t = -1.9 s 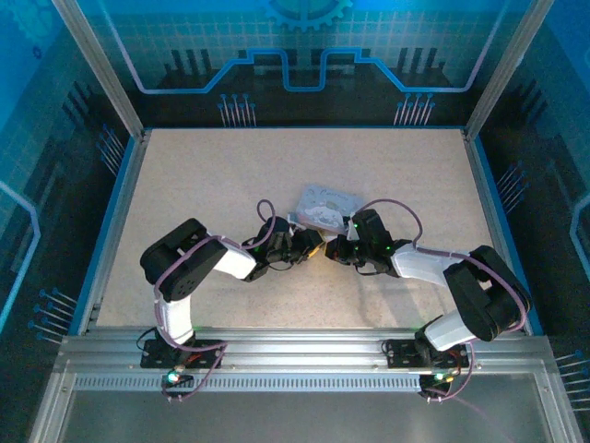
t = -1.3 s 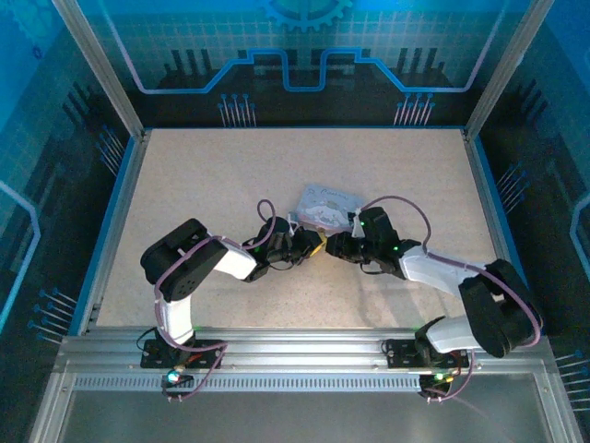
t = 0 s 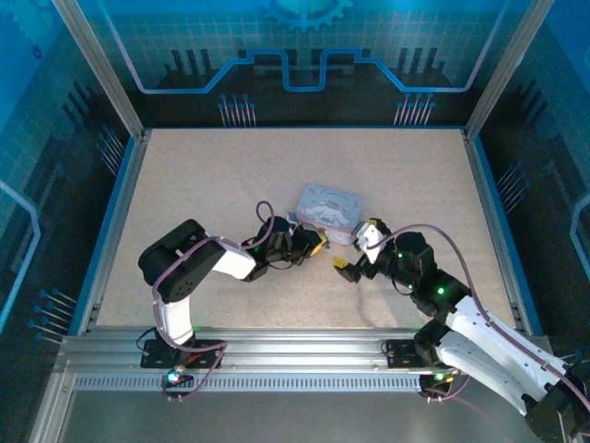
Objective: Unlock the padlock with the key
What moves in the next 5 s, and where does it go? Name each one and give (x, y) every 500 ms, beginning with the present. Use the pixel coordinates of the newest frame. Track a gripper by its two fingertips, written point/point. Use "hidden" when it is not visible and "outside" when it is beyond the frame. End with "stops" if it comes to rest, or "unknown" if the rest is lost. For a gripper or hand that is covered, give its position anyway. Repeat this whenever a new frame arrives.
robot's right gripper: (336, 256)/(359, 226) (336, 266)/(347, 232) (334, 268)/(337, 237) (330, 260)/(330, 242) (328, 250)/(329, 241) (328, 245)/(328, 240) stops

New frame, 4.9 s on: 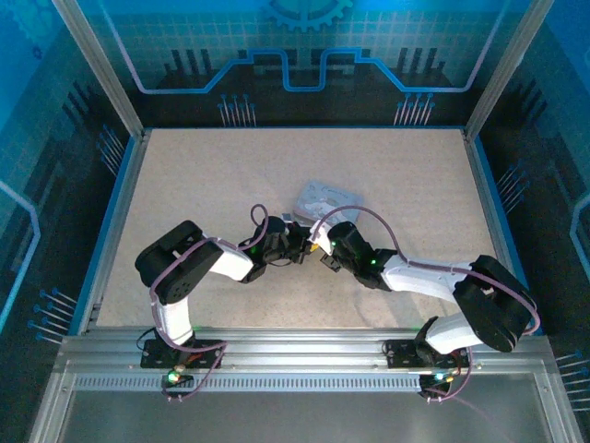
light blue and pink tin box: (327, 209) (326, 209) (326, 210) (325, 210) (325, 210) (325, 210) (325, 210) (325, 211) (323, 212) (318, 215) (313, 218)
robot's left gripper: (321, 238)/(321, 236) (319, 241)/(319, 240) (318, 242)/(320, 239) (310, 240)/(313, 231) (284, 233)/(294, 219) (268, 198)/(291, 183) (290, 192)/(309, 184) (294, 199)/(311, 191) (290, 202)/(306, 196) (279, 210)/(295, 203) (271, 222)/(288, 214)

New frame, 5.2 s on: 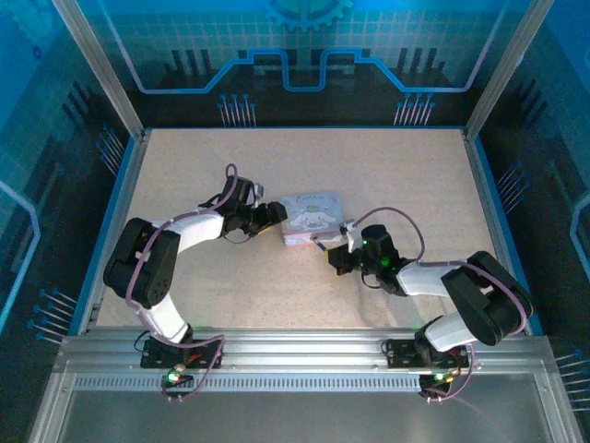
robot's left gripper: (269, 226)/(285, 218) (267, 231)/(282, 222) (267, 230)/(282, 222) (267, 231)/(282, 222) (267, 231)/(282, 222) (267, 231)/(283, 222) (269, 235)/(285, 226) (269, 238)/(285, 229) (268, 239)/(285, 229) (257, 237)/(278, 227) (243, 222)/(270, 213)
robot's right gripper: (327, 252)/(327, 252) (329, 250)/(329, 250) (331, 248)/(331, 248) (331, 250)/(335, 251) (334, 242)/(345, 243) (330, 235)/(348, 236) (322, 223)/(340, 228) (319, 217)/(337, 222) (317, 214)/(335, 218) (324, 210)/(343, 213) (335, 224)/(354, 227)

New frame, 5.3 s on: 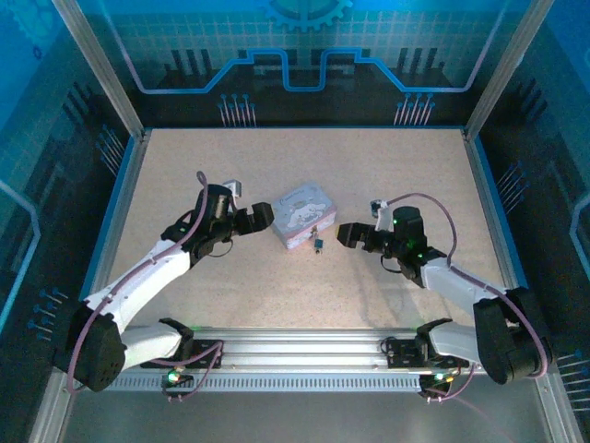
robot's left gripper: (241, 219)/(269, 212) (267, 212)/(295, 209) (290, 206)/(315, 205) (301, 214)/(321, 213) (303, 218)/(322, 217) stops
robot's right gripper: (337, 229)/(356, 232) (338, 233)/(357, 235) (339, 236)/(358, 238) (339, 237)/(359, 239) (339, 238)/(358, 241) (335, 237)/(350, 240) (323, 232)/(334, 234) (315, 233)/(324, 234) (313, 235)/(322, 236) (311, 231)/(318, 232) (310, 233)/(317, 234)

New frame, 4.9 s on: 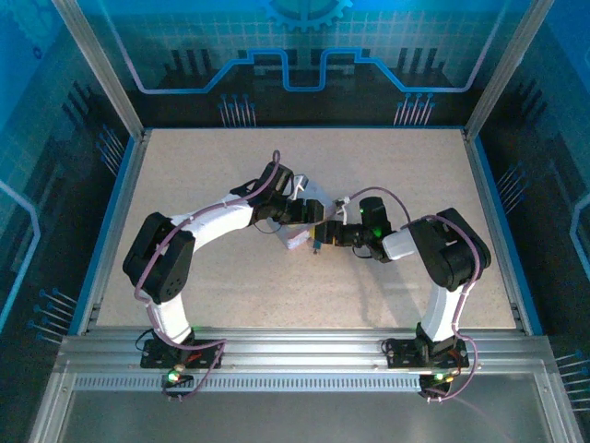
small blue padlock: (317, 243) (315, 244) (314, 245) (313, 245) (313, 245) (314, 245) (315, 243) (317, 241) (321, 237) (326, 234) (331, 233)
small silver key: (315, 252) (313, 253) (310, 253) (308, 254) (308, 254) (309, 255) (310, 253) (311, 249) (314, 244) (319, 241) (325, 242)
robot's right gripper: (310, 233)/(317, 234) (311, 234)/(316, 235) (313, 235)/(316, 236) (314, 237)/(316, 238) (317, 238)/(317, 238) (319, 238)/(319, 238) (320, 236)/(320, 236) (323, 233)/(323, 233) (326, 229)/(326, 229) (331, 225)/(331, 225) (337, 227)/(337, 227)

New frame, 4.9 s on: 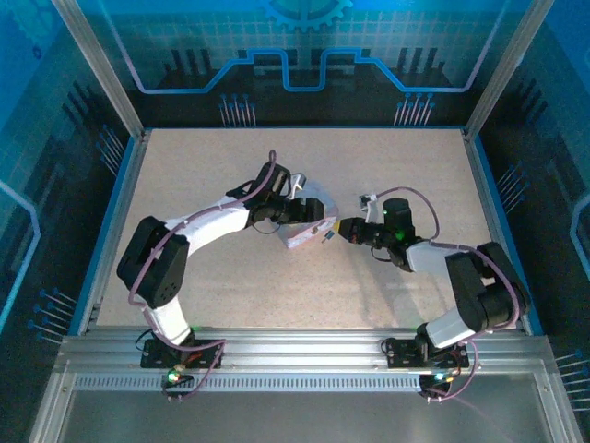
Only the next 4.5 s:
small blue padlock: (330, 233) (336, 241) (337, 260) (336, 273) (332, 280) (329, 286) stops
small silver key: (324, 241) (330, 250) (332, 269) (332, 283) (329, 290) (327, 296) stops
robot's left gripper: (302, 217)/(322, 215) (278, 204)/(302, 202) (252, 207)/(278, 209) (237, 199)/(266, 203) (234, 200)/(263, 204) (234, 200)/(263, 205) (233, 200)/(263, 204) (231, 199)/(261, 203) (226, 199)/(257, 203) (219, 196)/(251, 200)
robot's right gripper: (335, 226)/(335, 226) (341, 232)/(341, 232) (342, 250)/(342, 250) (339, 267)/(339, 267) (335, 274)/(335, 274) (330, 277)/(330, 277) (327, 276)/(327, 276) (326, 275)/(330, 276) (330, 264)/(337, 264) (356, 235)/(365, 234)

